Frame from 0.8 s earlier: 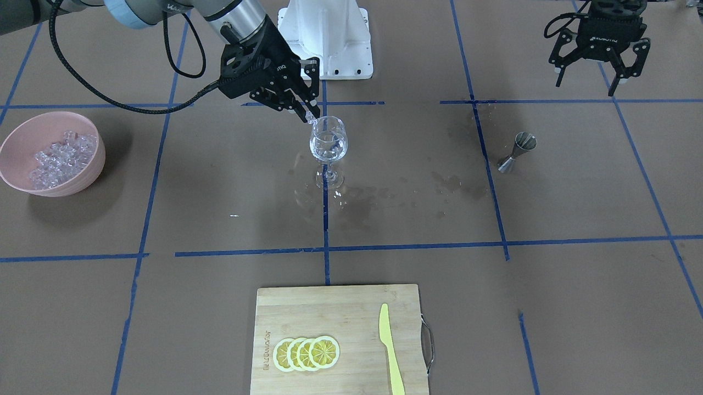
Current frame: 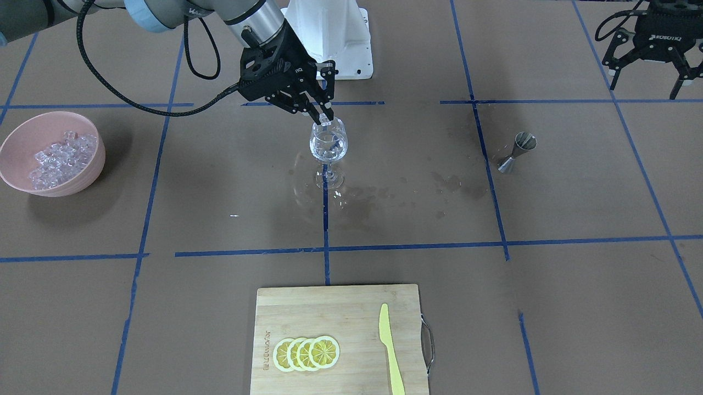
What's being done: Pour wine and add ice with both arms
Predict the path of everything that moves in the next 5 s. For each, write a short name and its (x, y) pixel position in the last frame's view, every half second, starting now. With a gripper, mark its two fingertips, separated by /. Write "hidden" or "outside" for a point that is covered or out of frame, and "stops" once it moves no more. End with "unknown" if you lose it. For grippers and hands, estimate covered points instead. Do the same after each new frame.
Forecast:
clear ice cube: (325, 120) (326, 130) (328, 141) stops
robot's left gripper: (669, 97)/(614, 89) (688, 97)/(631, 89) outside/(654, 104) outside/(683, 116) outside outside outside outside outside outside outside
robot's right gripper: (332, 118)/(322, 122) (342, 110)/(307, 124) (326, 95)/(282, 108) (269, 107)/(220, 113) (172, 130)/(115, 136) (57, 148)/outside outside outside outside outside outside

